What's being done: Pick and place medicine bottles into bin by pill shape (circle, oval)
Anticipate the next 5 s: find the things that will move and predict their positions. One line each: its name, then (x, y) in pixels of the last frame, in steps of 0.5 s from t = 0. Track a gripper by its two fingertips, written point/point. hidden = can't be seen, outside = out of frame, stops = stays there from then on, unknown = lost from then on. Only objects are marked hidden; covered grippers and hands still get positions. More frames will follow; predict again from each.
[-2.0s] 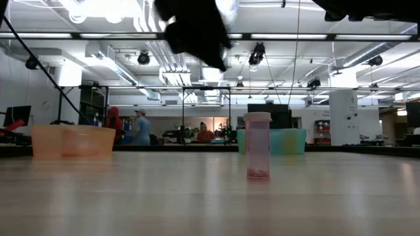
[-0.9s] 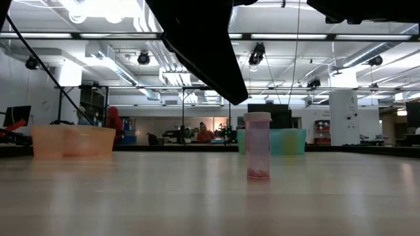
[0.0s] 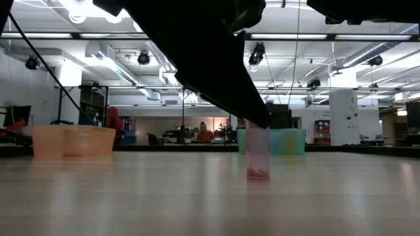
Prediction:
pink pill bottle: (258, 146) (258, 146) (253, 142) (231, 122) (186, 102) (136, 106) (108, 112) (89, 120) (87, 133) (88, 144) (88, 145)
robot's left gripper: (257, 119)/(265, 118) (257, 122)/(262, 123) (256, 124)/(259, 124) (236, 97)/(239, 97) (188, 91)/(191, 93) (131, 95)/(136, 96) (102, 99)/(107, 101) (86, 112)/(92, 114) (92, 121)/(98, 122) (92, 130)/(99, 132) (93, 130)/(99, 132)
robot's right gripper: (310, 1)/(308, 2) (310, 3)/(308, 4) (310, 4)/(308, 5) (310, 4)/(308, 5) (309, 8)/(306, 8) (306, 13)/(304, 14) (306, 14)/(304, 15) (305, 16)/(303, 16) stops

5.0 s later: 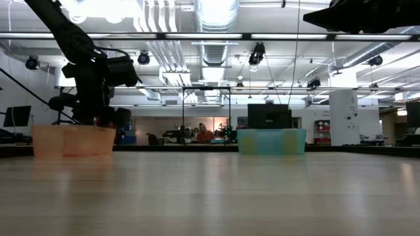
robot's left gripper: (93, 130)/(99, 132) (91, 130)/(101, 132) (95, 123)/(107, 126) (124, 99)/(134, 98) (146, 79)/(155, 77) (153, 71)/(160, 68) (154, 70)/(161, 67) (154, 70)/(161, 67) (154, 70)/(161, 67) (154, 70)/(161, 67) (159, 68)/(165, 66)
robot's right gripper: (305, 18)/(303, 18) (305, 18)/(303, 18) (305, 18)/(303, 18) (305, 22)/(303, 25) (336, 5)/(333, 13) outside outside outside outside outside (359, 99)/(362, 105)

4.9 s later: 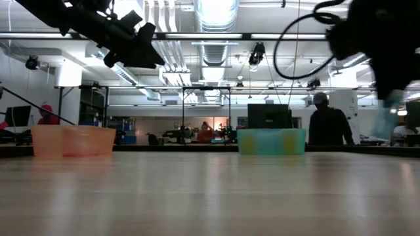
blue pill bottle: (388, 114) (262, 94) (243, 84) (251, 94) (245, 113) (228, 110) (223, 105) (219, 101) (217, 98) (215, 92) (215, 91)
robot's left gripper: (156, 67)/(163, 64) (177, 70)/(181, 68) (197, 77)/(201, 75) (210, 89)/(213, 89) (210, 89)/(213, 90) (210, 92)/(213, 92) (210, 108)/(213, 111) (216, 100)/(220, 102) stops
robot's right gripper: (387, 99)/(390, 105) (267, 83)/(268, 88) (248, 75)/(249, 79) (255, 84)/(256, 89) (248, 102)/(250, 107) (232, 99)/(233, 103) (226, 93)/(227, 97) (221, 88)/(223, 93) (221, 86)/(223, 91) (219, 81)/(221, 86) (217, 79)/(221, 87)

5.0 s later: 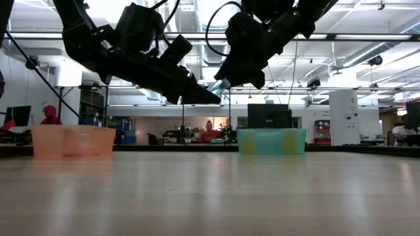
blue pill bottle: (215, 91) (215, 90) (220, 67) (222, 36) (224, 18) (224, 19) (224, 20) (224, 24) (239, 42) (284, 93) (289, 65)
robot's left gripper: (217, 100)/(219, 101) (217, 100)/(219, 101) (223, 83)/(225, 83) (229, 42)/(229, 40) (232, 29)/(232, 26) (232, 32)/(232, 29) (231, 34)/(232, 31) (230, 38)/(231, 33) (231, 57)/(232, 51) (237, 46)/(239, 38) (263, 35)/(260, 27)
robot's right gripper: (217, 79)/(221, 87) (219, 63)/(223, 76) (247, 33)/(246, 46) (269, 18)/(262, 29) (250, 13)/(246, 22) (228, 11)/(226, 20) (219, 15)/(219, 18) (219, 18)/(219, 20) (229, 32)/(228, 35) (278, 91)/(275, 93) (285, 55)/(278, 63)

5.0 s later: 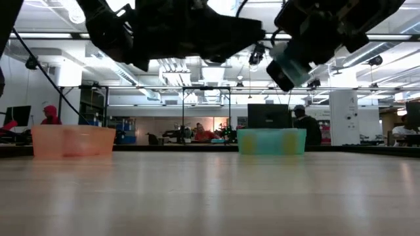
blue pill bottle: (289, 65) (271, 93) (244, 124) (230, 140) (232, 143) (234, 144) stops
robot's left gripper: (263, 35)/(260, 27) (271, 41)/(264, 34) (253, 27)/(247, 19) (248, 45)/(242, 39) (248, 46)/(243, 40) (246, 59)/(241, 51) (241, 83)/(242, 74) (240, 91)/(244, 86) (243, 110)/(247, 107) (240, 129)/(243, 130) (239, 130)/(241, 131)
robot's right gripper: (285, 55)/(278, 63) (269, 72)/(263, 79) (233, 127)/(232, 129) (223, 137)/(223, 137) (224, 140)/(223, 140) (225, 123)/(224, 125) (263, 69)/(257, 73) (285, 38)/(281, 42) (292, 26)/(289, 29) stops

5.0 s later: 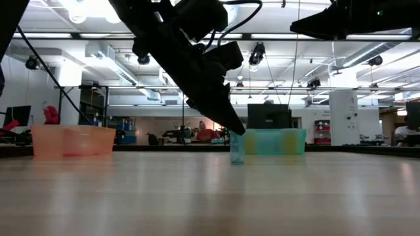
blue pill bottle: (237, 144) (205, 127) (158, 100) (134, 112) (109, 124) (89, 135) (88, 139) (88, 143) stops
robot's left gripper: (239, 130)/(241, 131) (209, 116)/(211, 117) (160, 93)/(164, 94) (100, 96)/(107, 96) (87, 112)/(95, 113) (92, 128)/(100, 129) (90, 131)/(98, 133) (88, 131)/(100, 134) (88, 120)/(101, 121) (104, 99)/(116, 99) (140, 87)/(147, 83)

